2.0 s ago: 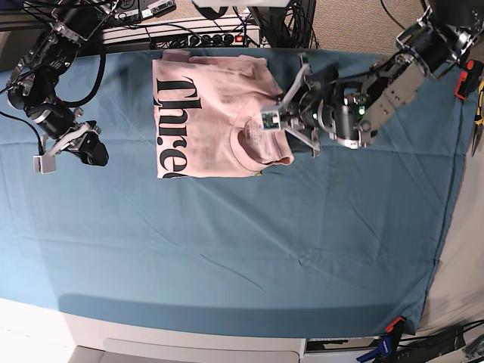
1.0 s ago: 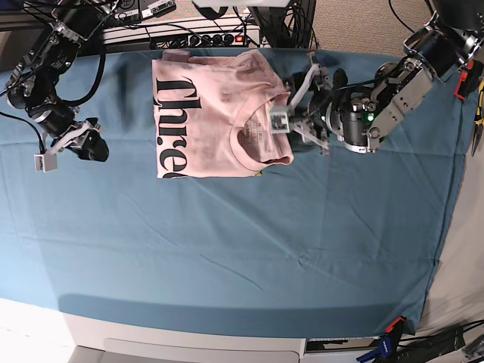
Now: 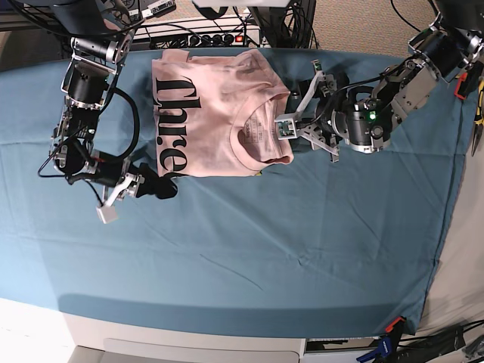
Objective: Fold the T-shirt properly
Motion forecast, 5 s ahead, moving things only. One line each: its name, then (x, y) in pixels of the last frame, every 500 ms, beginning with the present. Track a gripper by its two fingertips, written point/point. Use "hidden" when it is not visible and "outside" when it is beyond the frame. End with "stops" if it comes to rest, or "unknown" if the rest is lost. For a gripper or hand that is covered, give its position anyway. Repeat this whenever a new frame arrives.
pink T-shirt with black lettering: (219, 116) (219, 116) (219, 116) (219, 116) (219, 116) (218, 116) (215, 116) (216, 119) (224, 130) (238, 140) (251, 145)
robot's left gripper: (296, 118)/(291, 93) (302, 92)/(296, 68) (312, 156)/(297, 138) (334, 125)/(322, 115) (301, 86)/(293, 74) (279, 89)/(269, 76) (244, 73)/(234, 59) (240, 69)/(239, 67) (275, 107)/(273, 104) (292, 156)/(290, 154) (293, 179)/(291, 176)
robot's right gripper: (173, 185)/(163, 183) (172, 182)/(171, 182) (172, 182)/(171, 181) (172, 182)/(171, 182) (172, 182)/(171, 181) (172, 182)/(171, 182) (172, 182)/(171, 181) (172, 182)/(171, 182) (169, 192)/(168, 192) (174, 142)/(173, 143) (203, 108)/(202, 108)

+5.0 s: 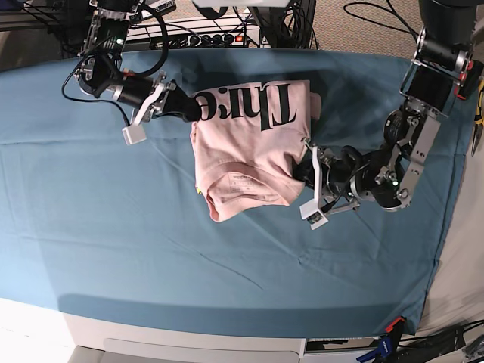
pink T-shirt with black lettering: (251, 145) (251, 147) (250, 148) (257, 157) stops
robot's left gripper: (294, 179)/(292, 176) (291, 184)/(289, 181) (290, 188)/(288, 186) (323, 234)/(314, 224) (375, 237)/(367, 228) (416, 133)/(410, 122) (387, 5)/outside outside outside (340, 2)/outside (312, 23)/(303, 21)
robot's right gripper: (202, 109)/(202, 109) (206, 102)/(205, 103) (205, 102)/(205, 102) (171, 131)/(169, 132) (99, 140)/(97, 140) (117, 67)/(114, 69) (115, 34)/(112, 36) (102, 4)/(98, 4) (115, 11)/(112, 9) (129, 33)/(126, 33) (163, 27)/(160, 25)

